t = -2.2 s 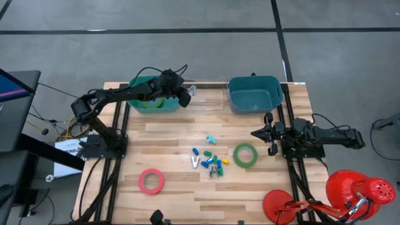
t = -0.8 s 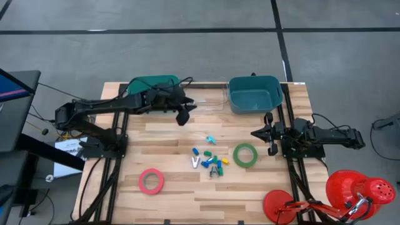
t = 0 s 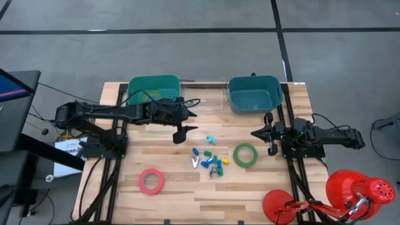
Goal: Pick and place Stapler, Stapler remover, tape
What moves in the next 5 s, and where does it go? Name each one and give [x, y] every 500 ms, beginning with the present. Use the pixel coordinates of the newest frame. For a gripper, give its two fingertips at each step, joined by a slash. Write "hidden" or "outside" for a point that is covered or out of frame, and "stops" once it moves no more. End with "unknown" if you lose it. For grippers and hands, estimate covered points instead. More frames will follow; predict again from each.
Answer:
robot's left gripper: [197, 117]/[198, 128] [193, 132]/[192, 143] [194, 133]/[193, 143] [194, 132]/[193, 143] [201, 132]/[200, 143] [207, 132]/[206, 142] [204, 136]/[202, 146] [202, 147]/[199, 156] [198, 157]/[194, 165] [192, 155]/[187, 161] [194, 159]/[189, 164]

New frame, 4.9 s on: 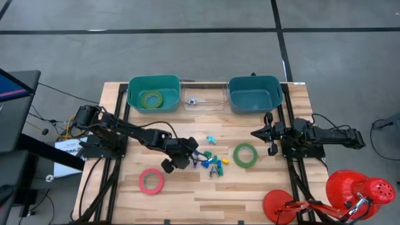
pale pink staple remover: [196, 162] [196, 162] [196, 162] [196, 162] [196, 161] [200, 146] [202, 112] [200, 91] [199, 96] [199, 102] [199, 105]
robot's left gripper: [194, 159]/[188, 165] [194, 158]/[189, 162] [194, 160]/[190, 162] [193, 161]/[192, 162] [193, 161]/[192, 161] [197, 147]/[197, 147] [200, 115]/[200, 115] [197, 94]/[197, 94] [196, 98]/[196, 99] [197, 100]/[197, 101] [197, 99]/[197, 103]

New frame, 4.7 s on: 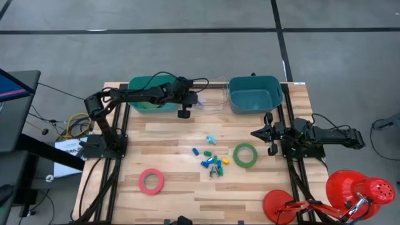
robot's left gripper: [197, 100]/[197, 102] [198, 98]/[198, 104] [200, 103]/[200, 109] [195, 117]/[194, 128] [182, 132]/[178, 143] [177, 149]/[174, 161] [168, 163]/[170, 174] [154, 171]/[161, 178] [152, 173]/[161, 179] [157, 181]/[166, 185] [161, 185]/[170, 190]

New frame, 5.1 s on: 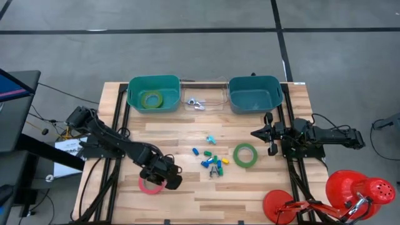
red tape roll: [151, 181] [151, 181] [151, 181] [150, 179] [149, 176] [148, 173] [156, 155] [164, 132] [164, 112] [160, 97] [156, 87]
robot's left gripper: [161, 185]/[170, 189] [159, 184]/[169, 187] [155, 177]/[166, 180] [152, 174]/[162, 175] [151, 171]/[161, 173] [155, 172]/[158, 173] [162, 162]/[165, 162] [169, 135]/[172, 136] [171, 118]/[174, 119] [165, 101]/[168, 102] [163, 90]/[166, 92]

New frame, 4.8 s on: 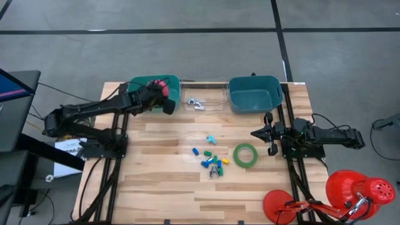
red tape roll: [158, 89] [152, 84] [153, 85] [161, 92] [168, 98] stops
robot's left gripper: [165, 95]/[168, 96] [160, 85]/[163, 87] [162, 91]/[164, 92] [165, 95]/[169, 97] [166, 96]/[173, 101] [174, 107]/[178, 113] [178, 130]/[178, 139] [173, 136]/[173, 141] [167, 138]/[167, 140] [170, 137]/[169, 140] [180, 131]/[180, 141]

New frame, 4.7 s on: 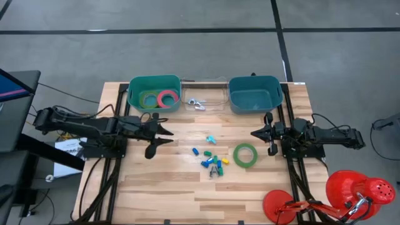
small blue cap: [196, 151] [196, 151] [196, 151] [196, 151] [196, 151] [196, 151] [196, 151] [197, 150] [203, 140] [210, 130] [217, 117]
robot's left gripper: [174, 135]/[173, 140] [186, 130]/[185, 142] [198, 133]/[195, 145] [200, 139]/[196, 149] [199, 145]/[194, 153] [198, 149]/[193, 156] [197, 150]/[193, 156] [197, 152]/[194, 155] [197, 152]/[195, 154] [206, 137]/[205, 140] [217, 116]/[217, 118]

